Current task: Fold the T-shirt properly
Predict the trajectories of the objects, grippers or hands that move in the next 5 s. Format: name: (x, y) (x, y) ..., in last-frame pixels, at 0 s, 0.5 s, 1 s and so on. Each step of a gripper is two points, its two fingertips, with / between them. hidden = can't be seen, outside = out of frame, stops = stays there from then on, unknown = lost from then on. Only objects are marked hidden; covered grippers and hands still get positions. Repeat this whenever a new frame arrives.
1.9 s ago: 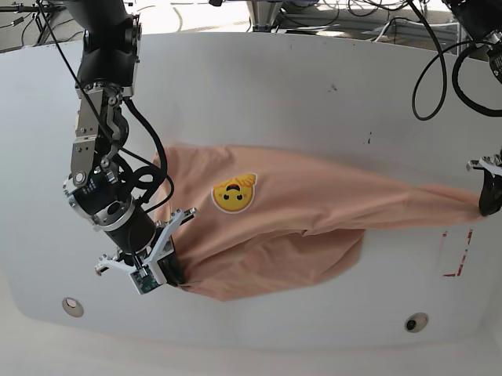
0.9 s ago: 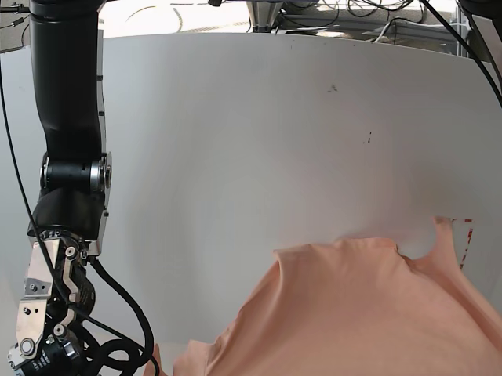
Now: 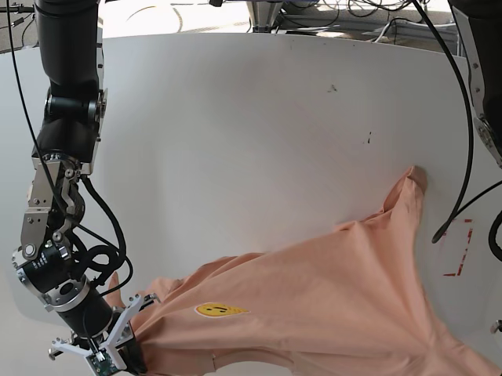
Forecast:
peach T-shirt with emoji print: (314, 302) (271, 249) (267, 227) (273, 212) (277, 205) (278, 202) stops
robot's left gripper: outside (431, 305)/(430, 305) (400, 210)/(399, 210) (387, 138)/(386, 138) (395, 137)/(393, 136) (406, 139)/(380, 132) (436, 176)/(414, 178) (438, 178)/(419, 186) (410, 183)/(391, 190) (397, 184)/(388, 188) (390, 198)/(390, 198)
robot's right gripper: (137, 373)/(134, 374) (111, 292)/(109, 293) (123, 253)/(121, 254) (128, 251)/(126, 252) (133, 251)/(131, 251) (138, 250)/(136, 251) (139, 251)/(137, 251) (145, 250)/(143, 251) stops

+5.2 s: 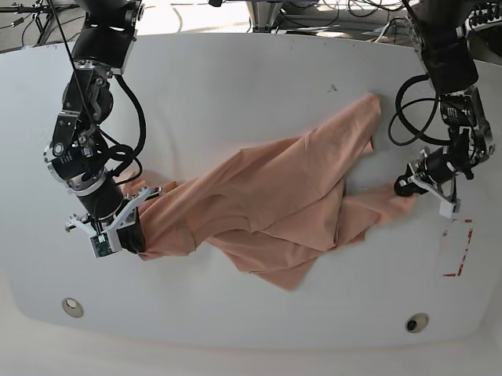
peach T-shirt with emoji print: (281, 203) (278, 213) (288, 270) (329, 332) (337, 338) (331, 303) (322, 260) (314, 217) (316, 190) (319, 166) (322, 143)
robot's left gripper: (404, 201)/(403, 201) (468, 250)/(467, 250) outside outside outside outside outside outside outside outside outside
robot's right gripper: (139, 251)/(137, 252) (111, 281)/(109, 281) (96, 347)/(94, 347) outside outside outside (89, 350)/(87, 350) (119, 254)/(117, 254) (117, 204)/(115, 204) (123, 175)/(121, 175) (123, 171)/(121, 171)

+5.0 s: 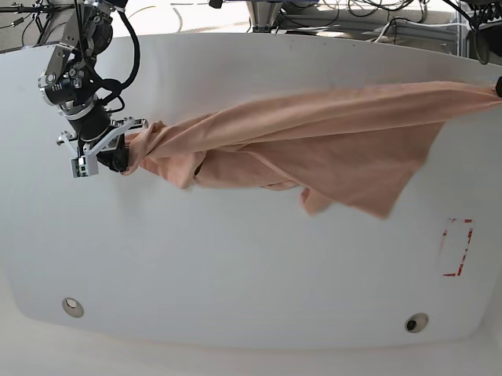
peach T-shirt with emoji print: (322, 143) (322, 135) (320, 135) (319, 136) (319, 136) (318, 137) (318, 138) (320, 151) (337, 207) (353, 262) (335, 290)
robot's left gripper: outside outside/(493, 111) (465, 194)/(446, 195) (422, 223)/(401, 227) (384, 210)/(364, 213) (358, 210)/(339, 211) (349, 201)/(349, 202) (393, 221)/(392, 221) (450, 266)/(449, 266) outside outside
robot's right gripper: (123, 171)/(121, 171) (122, 181)/(120, 181) (120, 190)/(118, 190) (120, 196)/(118, 196) (119, 197)/(117, 198) (119, 197)/(117, 197) (119, 197)/(117, 197) (113, 215)/(111, 215) (113, 256)/(111, 257) (119, 328)/(118, 328) outside

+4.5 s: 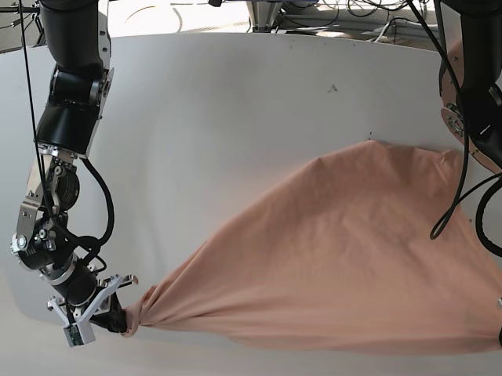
peach T-shirt with emoji print: (353, 262) (335, 290) (317, 317) (311, 320) (324, 287) (316, 235) (304, 201) (301, 177) (303, 165) stops
robot's left gripper: outside outside outside outside outside outside (488, 167)/(487, 167) (478, 124)/(478, 124) (476, 110)/(458, 110) outside/(486, 135) outside
robot's right gripper: (119, 328)/(118, 328) outside outside outside (113, 343)/(111, 344) (135, 242)/(133, 243) (144, 183)/(142, 184) (155, 140)/(153, 141) (183, 101)/(149, 112) (167, 125)/(133, 134) (132, 165)/(97, 169)

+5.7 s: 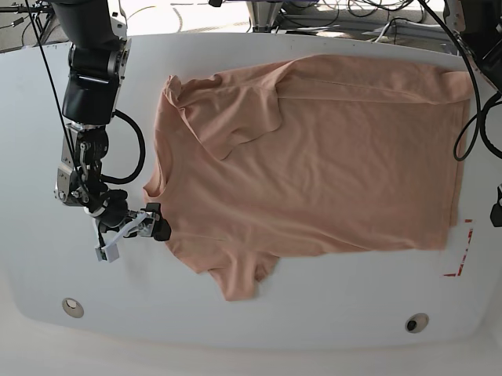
robot's left gripper: outside/(500, 230) outside/(489, 243) outside/(490, 236) (495, 228)/(479, 239) (471, 226)/(454, 236) (457, 219)/(440, 229) (473, 213)/(455, 223) (474, 207)/(456, 216) (452, 219)/(434, 228) (435, 225)/(431, 227) (429, 231)/(428, 232)
robot's right gripper: (165, 241)/(137, 237) (168, 238)/(142, 232) (189, 235)/(164, 229) (203, 234)/(184, 230) (193, 226)/(192, 226) (192, 231)/(191, 231) (193, 231)/(192, 231) (193, 230)/(191, 230) (192, 231)/(191, 230) (186, 230)/(184, 230) (182, 240)/(181, 240)

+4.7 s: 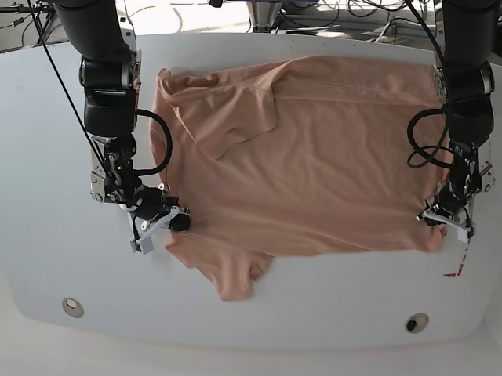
peach T-shirt with emoji print: (302, 164) (292, 174) (281, 215) (282, 297) (266, 334) (169, 313) (96, 300) (110, 301) (170, 319) (254, 325) (247, 247)
robot's left gripper: (432, 226)/(432, 227) (428, 247)/(427, 247) (433, 297)/(432, 297) (456, 367)/(455, 368) outside outside outside outside outside outside outside
robot's right gripper: (185, 230)/(184, 230) (172, 251)/(171, 251) (131, 290)/(129, 290) outside outside outside outside outside outside outside (123, 369)/(121, 370)

